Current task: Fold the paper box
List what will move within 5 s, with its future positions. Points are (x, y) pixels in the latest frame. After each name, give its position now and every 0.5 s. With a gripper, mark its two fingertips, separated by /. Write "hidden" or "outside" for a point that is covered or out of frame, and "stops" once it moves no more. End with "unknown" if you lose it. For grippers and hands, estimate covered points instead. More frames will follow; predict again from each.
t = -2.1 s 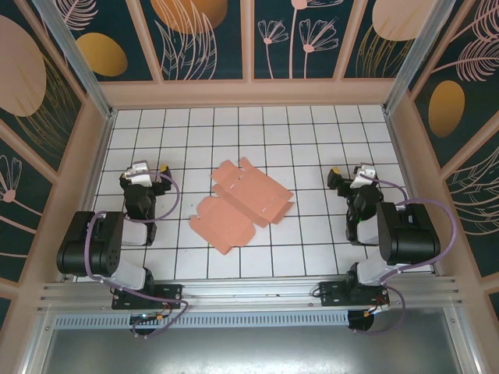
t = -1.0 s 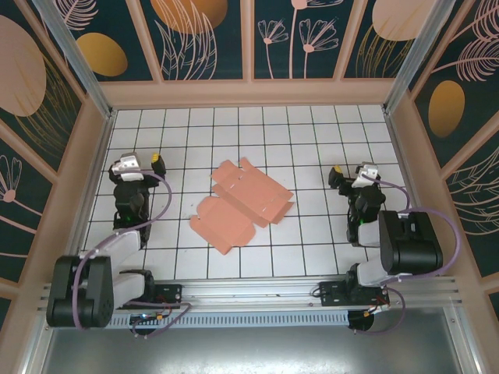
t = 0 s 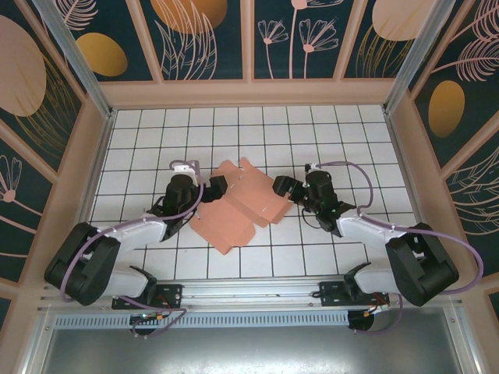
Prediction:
pink paper box: (241, 203) (241, 202) (241, 200) (243, 191) (245, 185) (246, 185) (246, 185) (246, 185) (250, 183) (253, 182) (256, 182)
robot's left gripper: (200, 181)/(223, 178) (217, 190)/(239, 185) (219, 200)/(241, 195) (226, 173)/(249, 171) (238, 178)/(253, 176) (240, 184)/(248, 183) (240, 184)/(249, 183) (239, 184)/(250, 182) (239, 184)/(251, 182) (227, 180)/(247, 176) (218, 175)/(239, 171)
robot's right gripper: (277, 181)/(297, 188) (280, 183)/(300, 192) (285, 181)/(305, 190) (290, 177)/(311, 185) (298, 173)/(318, 182) (276, 170)/(292, 174) (273, 173)/(282, 175) (276, 172)/(276, 172) (276, 171)/(276, 171) (282, 167)/(282, 167) (289, 169)/(289, 169)

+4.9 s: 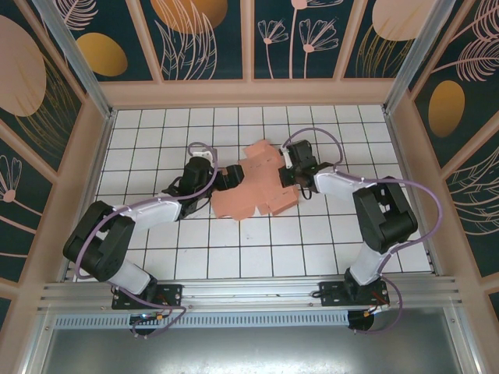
pink paper box: (256, 182) (257, 182) (259, 180) (261, 176) (261, 177) (259, 172) (250, 180) (247, 187) (247, 189) stops
robot's left gripper: (218, 174)/(240, 170) (216, 177)/(237, 172) (215, 177)/(236, 173) (215, 178)/(237, 173) (215, 179)/(237, 175) (223, 165)/(244, 162) (238, 132)/(261, 132) (251, 146)/(272, 148) (254, 146)/(274, 147) (259, 153)/(274, 153) (262, 159)/(275, 156)
robot's right gripper: (286, 172)/(287, 172) (294, 168)/(294, 168) (293, 175)/(293, 175) (294, 171)/(294, 171) (296, 167)/(296, 167) (293, 165)/(294, 165) (285, 170)/(285, 170) (281, 171)/(282, 171) stops

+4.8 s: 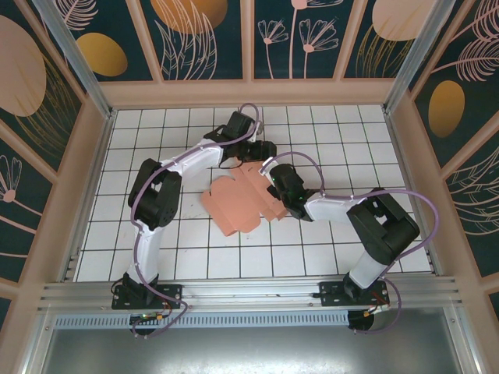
pink paper box: (246, 192) (246, 193) (246, 193) (245, 194) (243, 195) (245, 184) (248, 183) (247, 187) (246, 188) stops
robot's left gripper: (261, 157)/(275, 155) (267, 161)/(274, 159) (266, 163)/(274, 161) (266, 164)/(272, 162) (263, 163)/(274, 160) (233, 157)/(255, 151) (218, 161)/(238, 160) (224, 164)/(244, 163) (227, 166)/(247, 165) (236, 166)/(252, 166) (240, 178)/(251, 176)

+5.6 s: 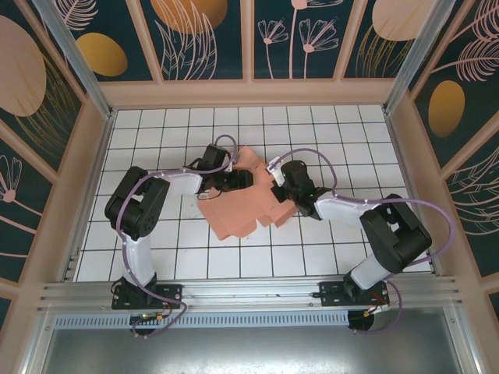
pink paper box: (246, 194) (244, 195) (250, 196) (257, 188) (256, 195) (255, 192) (255, 195) (256, 197) (255, 197) stops
robot's left gripper: (240, 185)/(251, 182) (227, 177)/(244, 173) (200, 163)/(221, 156) (189, 166)/(209, 156) (196, 161)/(212, 151) (211, 155)/(224, 149) (220, 161)/(231, 159) (225, 170)/(236, 171) (229, 171)/(239, 173) (232, 169)/(242, 173) (235, 169)/(243, 172)
robot's right gripper: (277, 179)/(278, 178) (278, 179)/(278, 179) (281, 177)/(281, 176) (280, 167)/(281, 167) (274, 173)/(274, 173) (271, 170)/(271, 170) (270, 172)/(271, 172) (270, 172)/(270, 172) (270, 171)/(270, 171) (269, 171)/(269, 170) (266, 170)/(266, 170)

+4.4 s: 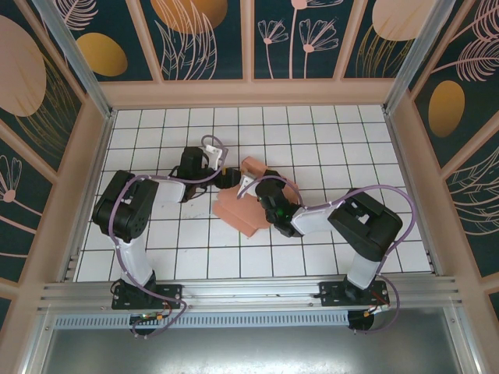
pink paper box: (254, 197) (251, 197) (249, 198) (247, 198) (246, 199) (246, 200) (246, 201) (249, 203) (256, 203) (253, 206) (250, 208)
robot's left gripper: (232, 171)/(242, 174) (235, 169)/(243, 172) (235, 170)/(242, 172) (236, 170)/(240, 172) (234, 173)/(237, 174) (235, 173)/(236, 174) (237, 176)/(238, 177) (232, 175)/(232, 175) (240, 175)/(240, 175) (237, 180)/(238, 181) (237, 180)/(239, 181)
robot's right gripper: (269, 171)/(269, 171) (266, 170)/(266, 170) (263, 170)/(263, 170) (261, 170)/(261, 170) (260, 171)/(261, 170) (257, 173)/(260, 167) (250, 162)/(263, 151) (253, 139)/(266, 138) (248, 160)/(257, 162) (248, 167)/(255, 170) (243, 170)/(251, 174)

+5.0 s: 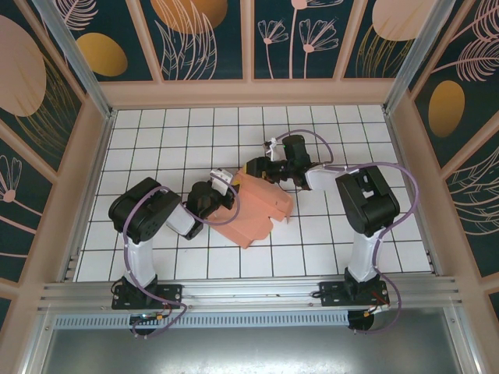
pink paper box: (250, 208) (250, 208) (248, 207) (248, 207) (248, 208) (248, 208) (248, 207) (246, 203) (245, 191) (248, 182) (252, 173)
robot's left gripper: (237, 181)/(239, 181) (234, 184)/(238, 186) (236, 179)/(240, 181) (236, 179)/(240, 181) (237, 179)/(239, 180) (231, 179)/(237, 183) (230, 175)/(238, 179) (234, 177)/(234, 177) (227, 166)/(227, 166) (228, 157)/(229, 157) (233, 150)/(233, 150)
robot's right gripper: (243, 170)/(251, 174) (242, 172)/(249, 174) (239, 175)/(246, 177) (239, 175)/(246, 177) (240, 175)/(247, 177) (240, 177)/(247, 179) (241, 176)/(247, 179) (242, 175)/(248, 178) (262, 153)/(270, 155) (299, 160)/(307, 164) (291, 168)/(295, 170)

